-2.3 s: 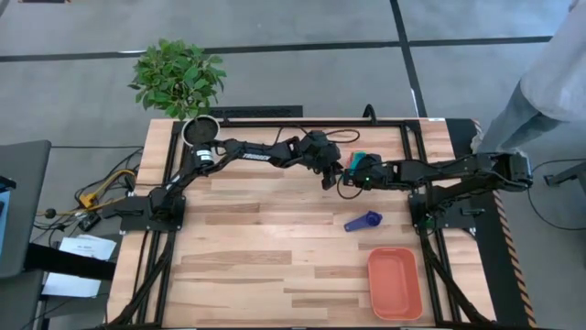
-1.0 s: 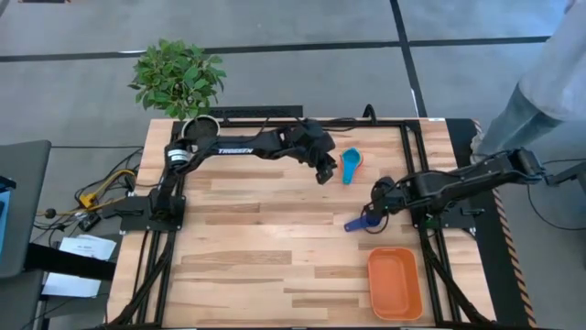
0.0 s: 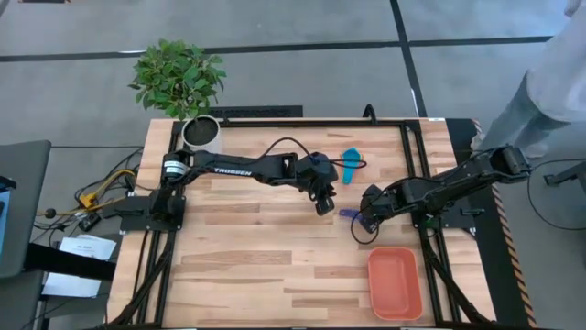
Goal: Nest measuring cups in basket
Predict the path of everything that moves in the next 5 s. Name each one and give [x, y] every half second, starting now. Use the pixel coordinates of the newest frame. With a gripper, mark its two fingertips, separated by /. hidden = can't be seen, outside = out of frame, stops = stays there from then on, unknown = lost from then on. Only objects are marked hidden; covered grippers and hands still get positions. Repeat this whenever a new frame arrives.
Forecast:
dark blue measuring cup: [360, 216] [361, 216] [355, 220] [348, 225] [346, 224] [341, 227] [337, 226] [337, 226] [340, 221] [350, 198] [353, 164]
robot's left gripper: [335, 189]/[336, 193] [335, 190]/[336, 194] [335, 190]/[336, 195] [332, 191]/[334, 195] [331, 190]/[332, 194] [330, 206]/[330, 212] [330, 214]/[330, 219] [329, 218]/[329, 223] [329, 221]/[329, 221] [340, 207]/[340, 207] [348, 161]/[348, 161]
robot's right gripper: [372, 216]/[373, 215] [369, 219]/[371, 217] [365, 222]/[367, 220] [359, 223]/[361, 222] [360, 222]/[361, 222] [354, 222]/[354, 222] [351, 221]/[351, 220] [349, 221]/[349, 220] [349, 220]/[349, 219] [357, 195]/[359, 192] [374, 167]/[378, 164]

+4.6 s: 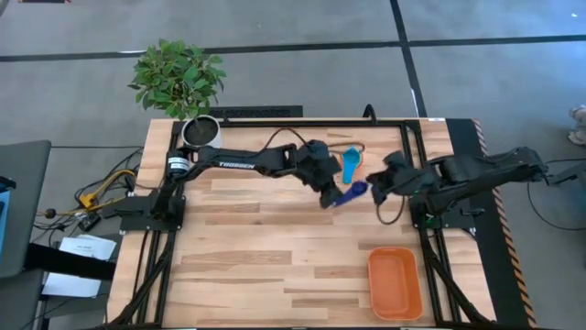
dark blue measuring cup: [353, 192] [353, 157] [352, 155] [351, 162] stops
robot's left gripper: [344, 194]/[344, 194] [349, 162]/[349, 162] [347, 161]/[347, 161] [345, 165]/[346, 165] [346, 171]/[349, 172] [343, 177]/[348, 180] [339, 168]/[343, 175] [325, 195]/[329, 203] [311, 194]/[316, 201] [314, 185]/[319, 189] [333, 177]/[339, 181]
robot's right gripper: [365, 182]/[369, 179] [374, 167]/[378, 164] [376, 168]/[380, 165] [376, 168]/[380, 165] [374, 175]/[379, 174] [370, 182]/[375, 180] [359, 194]/[369, 191] [358, 212]/[365, 207] [356, 224]/[363, 218] [353, 199]/[361, 196] [357, 181]/[365, 179]

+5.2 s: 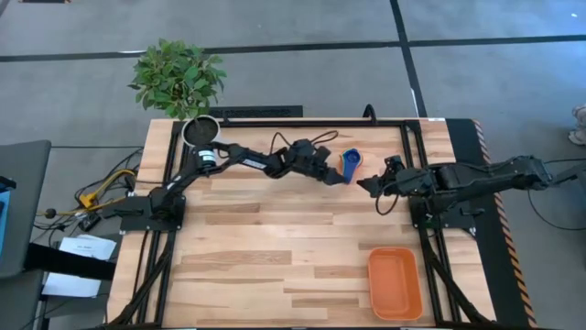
dark blue measuring cup: [351, 163] [351, 163] [351, 163] [351, 163] [350, 160] [350, 158] [350, 156] [355, 163] [361, 180] [364, 215] [368, 251]
stack of colourful measuring cups: [351, 163] [351, 163] [351, 163] [350, 163] [349, 160] [347, 158] [346, 156] [351, 163] [359, 180] [364, 214] [369, 251]
robot's left gripper: [341, 176]/[347, 179] [345, 174]/[353, 178] [345, 173]/[355, 175] [348, 175]/[359, 179] [349, 177]/[355, 179] [350, 175]/[353, 176] [348, 172]/[351, 172] [351, 178]/[352, 179] [353, 189]/[353, 189] [350, 222]/[349, 222] [351, 263]/[350, 264]

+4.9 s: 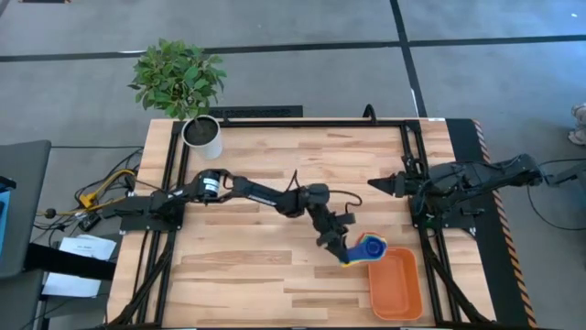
dark blue measuring cup: [366, 249] [377, 259] [388, 269] [386, 275] [382, 281] [380, 278] [378, 272] [376, 275] [372, 278] stops
stack of colourful measuring cups: [367, 249] [378, 259] [388, 268] [386, 275] [382, 280] [380, 277] [378, 271] [376, 274] [373, 278] stops
robot's left gripper: [349, 260]/[348, 260] [355, 276]/[354, 278] [370, 281]/[369, 283] [374, 283]/[374, 285] [366, 293]/[366, 295] [365, 290]/[365, 292] [364, 286]/[366, 290] [358, 287]/[361, 290] [344, 280]/[349, 286] [345, 259]/[350, 270] [342, 261]/[348, 273]

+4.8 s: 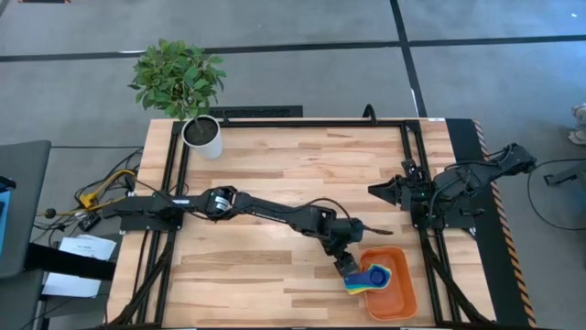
robot's left gripper: [344, 256]/[350, 268] [344, 265]/[350, 277] [348, 276]/[353, 288] [350, 253]/[355, 267] [346, 218]/[347, 223] [344, 197]/[344, 197] [329, 176]/[329, 176] [293, 160]/[293, 160] [248, 165]/[248, 165] [231, 173]/[231, 173] [216, 180]/[216, 180]
robot's right gripper: [369, 191]/[369, 189] [369, 189]/[369, 187] [369, 188]/[368, 186] [365, 191]/[365, 187] [374, 183]/[373, 178] [367, 199]/[367, 197] [351, 205]/[352, 203] [327, 197]/[327, 197] [343, 181]/[343, 181] [366, 177]/[366, 177] [374, 183]/[374, 183]

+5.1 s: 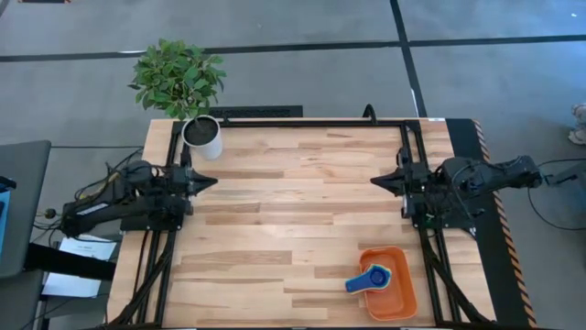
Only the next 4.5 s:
robot's left gripper: [217, 180]/[217, 180] [225, 183]/[225, 183] [228, 181]/[228, 181] [228, 179]/[228, 179] [228, 181]/[228, 181] [229, 181]/[229, 181] [229, 181]/[229, 181] [229, 184]/[229, 184] [230, 186]/[230, 186] [230, 178]/[230, 178]
robot's right gripper: [372, 183]/[372, 183] [356, 186]/[356, 186] [373, 178]/[373, 177] [373, 176]/[373, 176] [375, 179]/[375, 179] [371, 183]/[371, 183] [368, 188]/[368, 188] [367, 191]/[367, 191] [367, 197]/[366, 196] [367, 198]/[366, 196]

